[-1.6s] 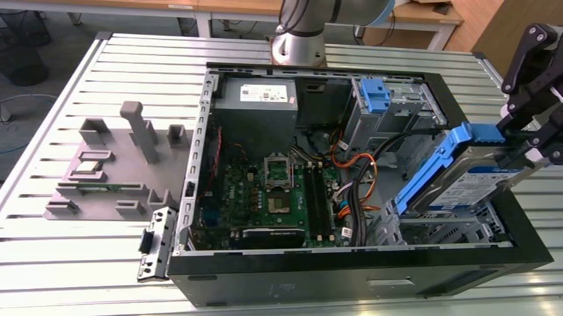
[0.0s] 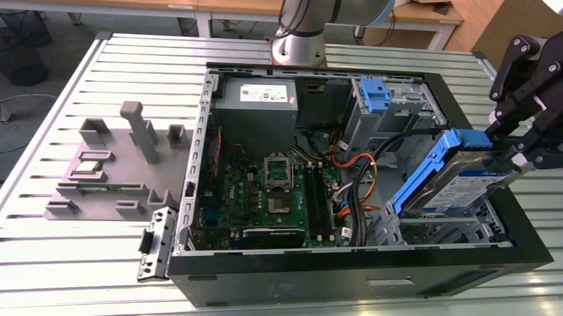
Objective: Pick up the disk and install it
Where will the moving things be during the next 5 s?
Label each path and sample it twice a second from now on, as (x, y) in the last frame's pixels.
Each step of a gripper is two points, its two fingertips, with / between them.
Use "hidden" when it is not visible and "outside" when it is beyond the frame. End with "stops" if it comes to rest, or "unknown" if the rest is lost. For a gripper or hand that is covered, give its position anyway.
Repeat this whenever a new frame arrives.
hard disk in blue caddy: (451, 175) (450, 176) (449, 177) (450, 176) (452, 174) (452, 174) (451, 176) (450, 178) (434, 201) (419, 223) (419, 223)

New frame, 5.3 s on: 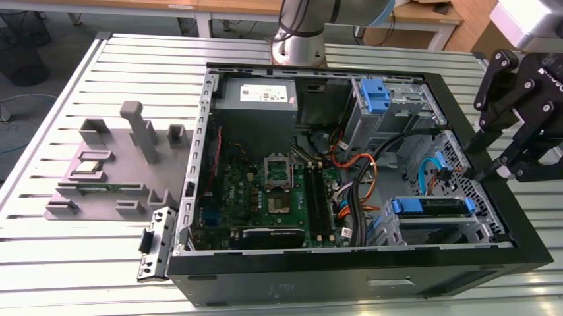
gripper: (473, 150)/(486, 176) (466, 155)/(479, 181) (462, 160)/(474, 185) (457, 165)/(469, 190) (453, 168)/(464, 193) (448, 170)/(458, 194) (444, 173)/(454, 197) stops

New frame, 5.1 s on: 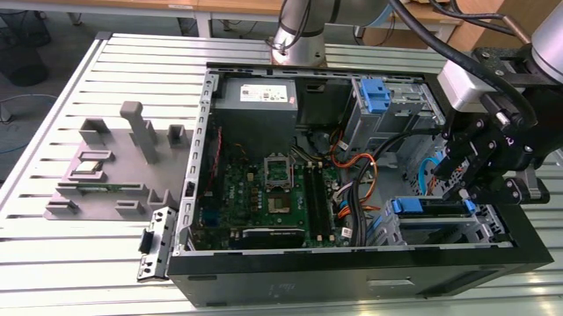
gripper: (443, 173)/(453, 197) (443, 173)/(453, 196) (445, 170)/(455, 194) (448, 167)/(458, 191) (449, 166)/(460, 190) (449, 165)/(460, 189) (446, 161)/(456, 184) (443, 156)/(452, 178) stops

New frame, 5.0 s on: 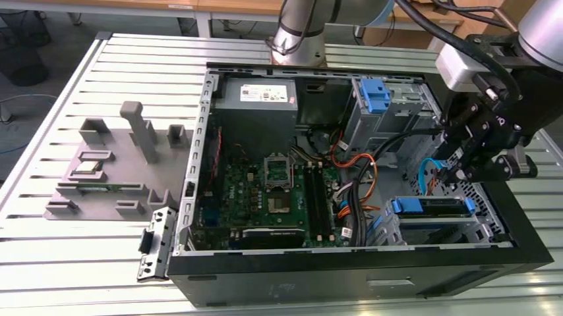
gripper: (441, 158)/(450, 179) (443, 159)/(453, 180) (443, 161)/(452, 183) (443, 162)/(452, 183) (443, 164)/(451, 180) (444, 167)/(449, 178) (446, 171)/(448, 175) (446, 171)/(447, 175) (446, 171)/(447, 175) (446, 172)/(447, 176) (446, 176)/(448, 180)

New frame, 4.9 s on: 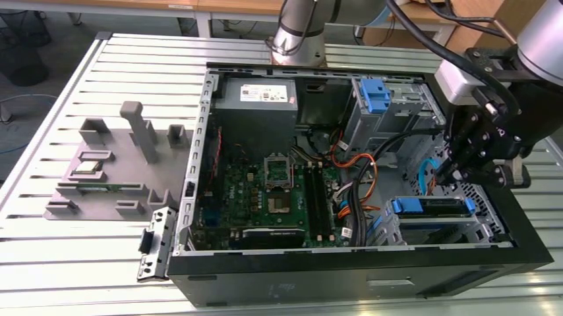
gripper: (446, 175)/(448, 179) (447, 179)/(449, 183) (448, 180)/(449, 184) (448, 181)/(450, 186) (448, 182)/(450, 186) (449, 182)/(450, 186) (449, 182)/(451, 187) (449, 184)/(451, 188) (450, 185)/(452, 189) stops

